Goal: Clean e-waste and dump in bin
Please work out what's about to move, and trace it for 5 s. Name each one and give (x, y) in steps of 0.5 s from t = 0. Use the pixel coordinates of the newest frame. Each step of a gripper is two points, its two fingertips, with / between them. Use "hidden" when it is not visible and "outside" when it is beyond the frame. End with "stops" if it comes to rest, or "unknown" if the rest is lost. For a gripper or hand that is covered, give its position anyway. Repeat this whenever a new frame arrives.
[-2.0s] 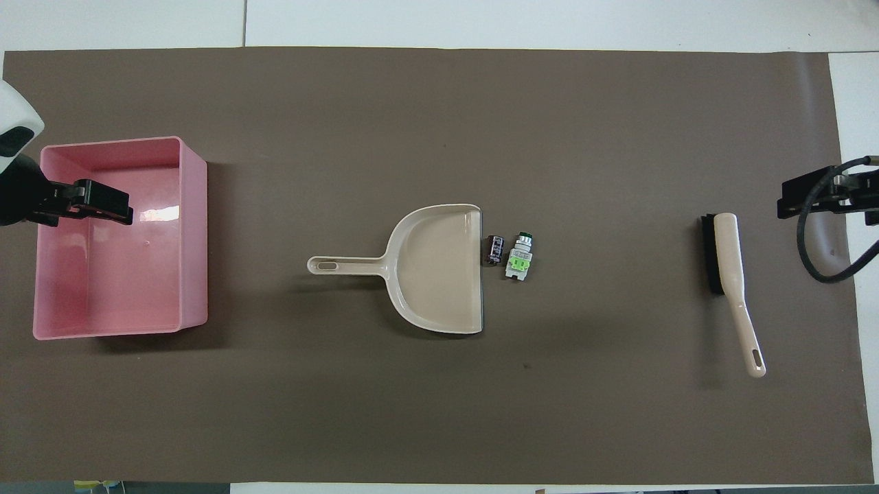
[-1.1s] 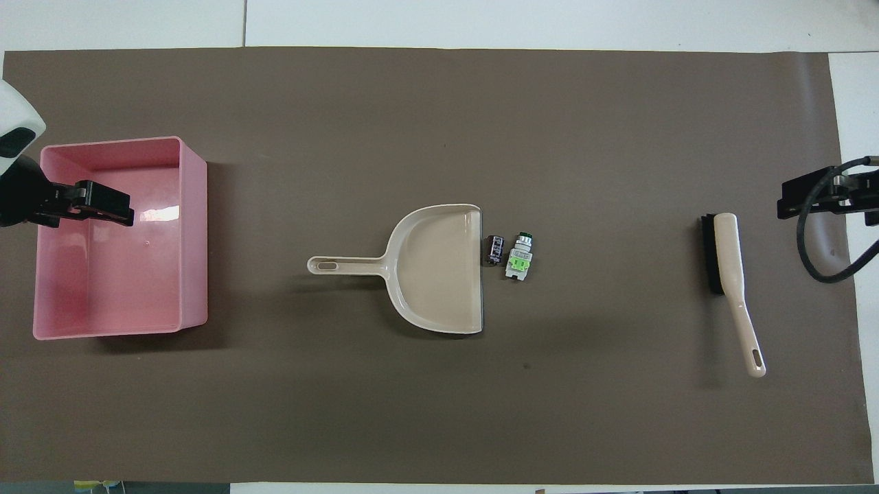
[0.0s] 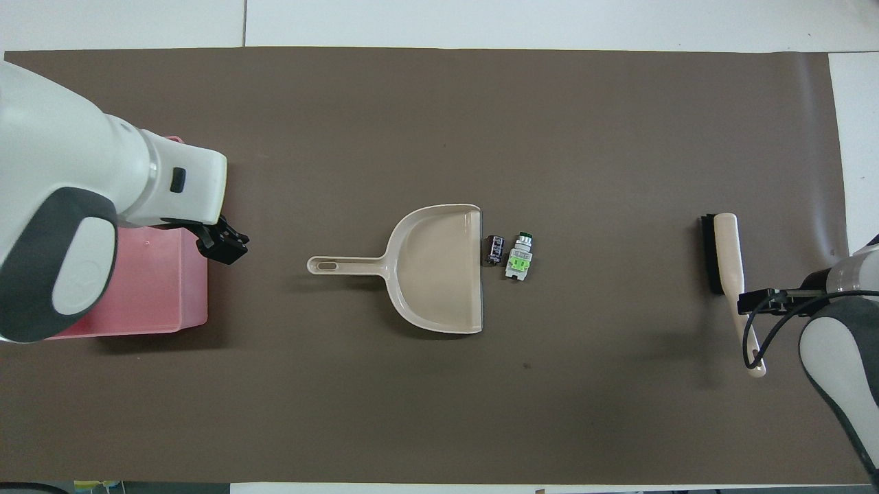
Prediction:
beige hand brush: (732, 288) (732, 288) (732, 288) (732, 288) (733, 287) (734, 283) (721, 260) (651, 240) (599, 254) (580, 271) (535, 284)
robot's left gripper: (232, 235)/(192, 184) (307, 267)/(287, 210) (325, 269)/(310, 213) (348, 275)/(338, 224) (363, 286)/(356, 239) (371, 287)/(363, 241) (370, 279)/(365, 242) (362, 257)/(362, 238) (348, 266)/(347, 248) (345, 270)/(344, 252) (345, 273)/(344, 254)
robot's right gripper: (803, 307)/(745, 305) (776, 326)/(724, 327) (771, 331)/(725, 332) (764, 329)/(723, 330) (758, 329)/(727, 329) (751, 324)/(737, 324) (733, 302)/(719, 303) (673, 278)/(659, 282) (621, 291)/(607, 296) (597, 312)/(583, 314) (554, 325)/(541, 328)

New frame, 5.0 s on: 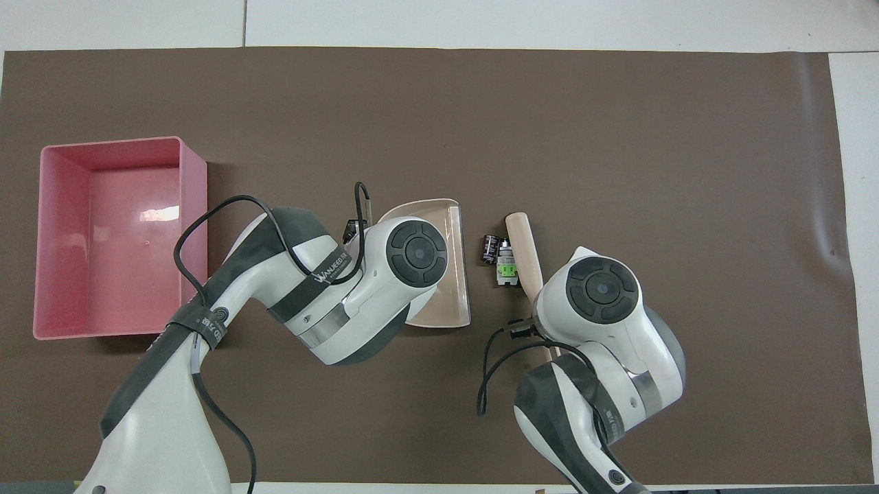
beige dustpan: (400, 265) (400, 266) (395, 259) (391, 255) (385, 252) (371, 242) (354, 233) (323, 224) (261, 220) (152, 222) (42, 227)
beige hand brush: (533, 284) (455, 297) (441, 297) (494, 277) (618, 253) (711, 247) (724, 246) (727, 249) (729, 253) stops
small black electronic component: (490, 248) (427, 224) (414, 222) (419, 238) (424, 255) (417, 251) (405, 246) (381, 247) (315, 239) (177, 203) (50, 189)
white and green push-button switch: (507, 263) hidden hidden hidden hidden (371, 268) (354, 256) (320, 249) (254, 249) (146, 255) (47, 261)
robot's left gripper: (345, 273)/(344, 254) (344, 275)/(343, 257) (346, 271)/(345, 253) (338, 267)/(336, 249) (336, 268)/(334, 250) (321, 253)/(318, 234) (307, 245)/(303, 226) (271, 236)/(268, 216) (188, 234)/(185, 213) (64, 244)/(61, 221) outside
robot's right gripper: (552, 325)/(538, 328) (472, 352)/(459, 355) (457, 346)/(444, 348) (492, 336)/(478, 339) (648, 295)/(632, 296) (743, 283)/(728, 285) (741, 280)/(725, 282) (750, 288)/(735, 289) (744, 292)/(730, 293) stops

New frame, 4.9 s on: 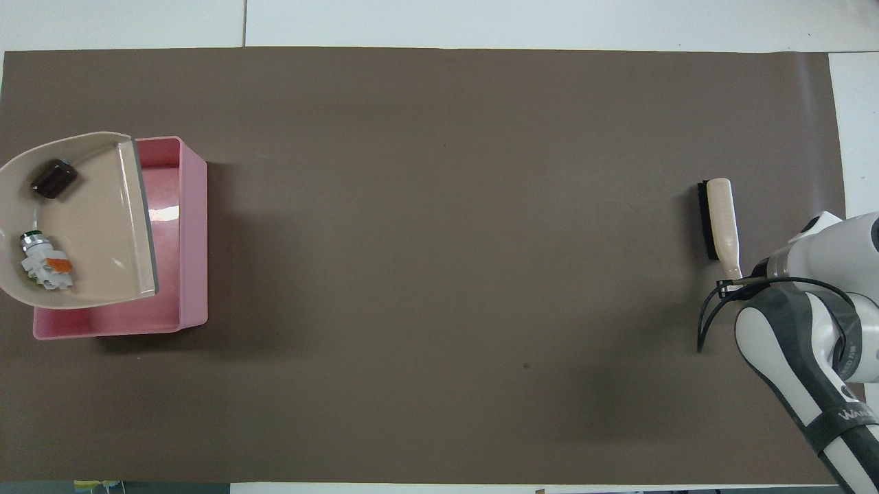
beige dustpan: (49, 224) (21, 239) (0, 250) (0, 251) (6, 243) (35, 226) (118, 219) (245, 222) (323, 238) (380, 260) (400, 270)
small black electronic component: (55, 178) (34, 221) (57, 255) (172, 256) (182, 238) (183, 236) (184, 235) hidden hidden hidden (184, 235)
white and green push-button switch: (47, 261) hidden hidden (15, 280) (76, 261) (133, 257) (163, 255) hidden hidden hidden (163, 255)
robot's left gripper: outside outside outside outside outside outside (12, 219)/(14, 193) (175, 228)/(175, 205) (260, 238)/(260, 217) (338, 264)/(339, 245) (355, 269)/(356, 251)
robot's right gripper: (743, 293)/(729, 294) (743, 298)/(729, 299) (746, 299)/(725, 300) (779, 279)/(722, 283) (808, 240)/(741, 243) outside/(811, 211) outside/(816, 204) outside/(821, 205) outside/(809, 209) outside/(802, 211) outside/(801, 212)

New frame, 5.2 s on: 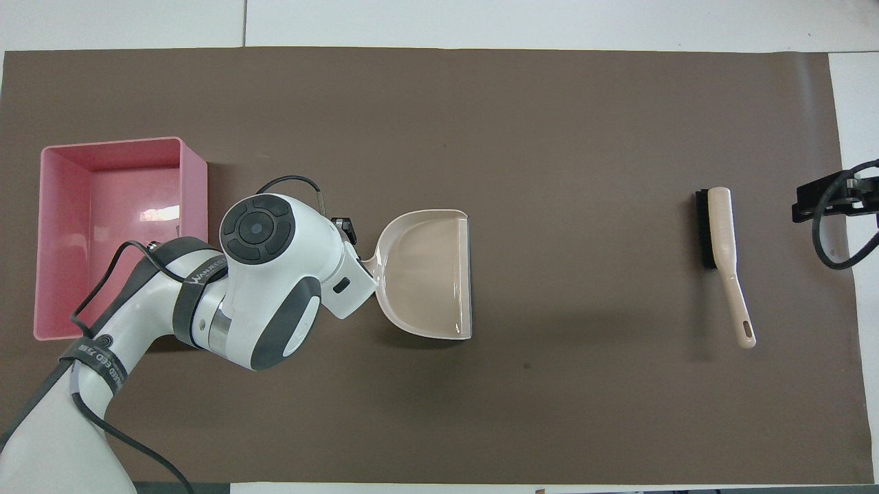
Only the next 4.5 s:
robot's left gripper: (351, 274)/(352, 256) (336, 272)/(337, 251) (281, 268)/(276, 229) (229, 269)/(214, 217) (227, 261)/(184, 230) (174, 234)/(114, 230) (87, 214)/(13, 214) (84, 228)/(9, 227) (81, 209)/(5, 208) (83, 207)/(7, 206)
robot's right gripper: outside/(801, 212) outside/(799, 213) (859, 209)/(780, 205) stops

